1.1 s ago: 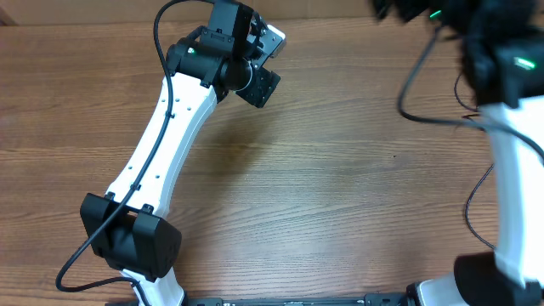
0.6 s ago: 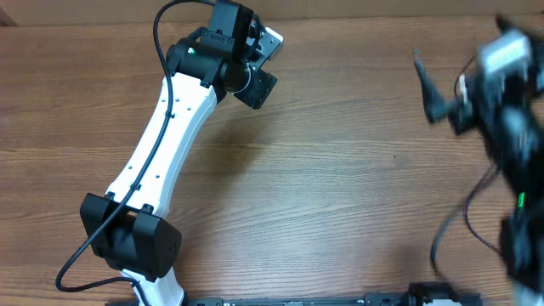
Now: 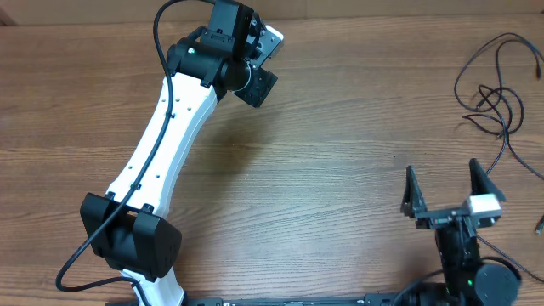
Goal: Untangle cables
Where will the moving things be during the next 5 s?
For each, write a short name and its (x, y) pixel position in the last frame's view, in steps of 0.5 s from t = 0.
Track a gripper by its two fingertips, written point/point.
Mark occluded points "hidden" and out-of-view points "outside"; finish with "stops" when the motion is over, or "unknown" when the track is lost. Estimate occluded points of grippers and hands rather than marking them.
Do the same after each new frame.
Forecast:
robot's left gripper: (245, 71)/(268, 87) (243, 76)/(266, 92) (242, 75)/(267, 93) (238, 72)/(273, 97) (256, 68)/(291, 92) (271, 77)/(295, 106) (230, 127)/(266, 153) (180, 182)/(221, 192) (163, 180)/(207, 187) (151, 177)/(198, 182) (142, 180)/(188, 178)
robot's right gripper: (411, 167)/(468, 160) (406, 168)/(448, 173) (400, 171)/(441, 178) stops

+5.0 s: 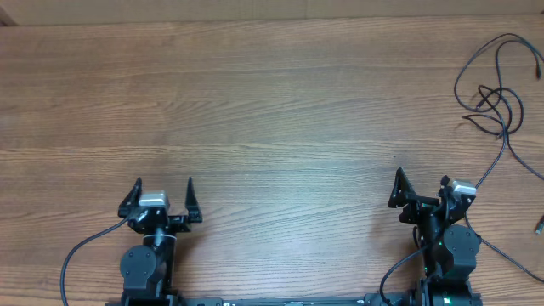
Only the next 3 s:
robot's right gripper: (400, 171)/(441, 178) (400, 171)/(441, 178) (400, 171)/(441, 178) (407, 167)/(450, 173) stops

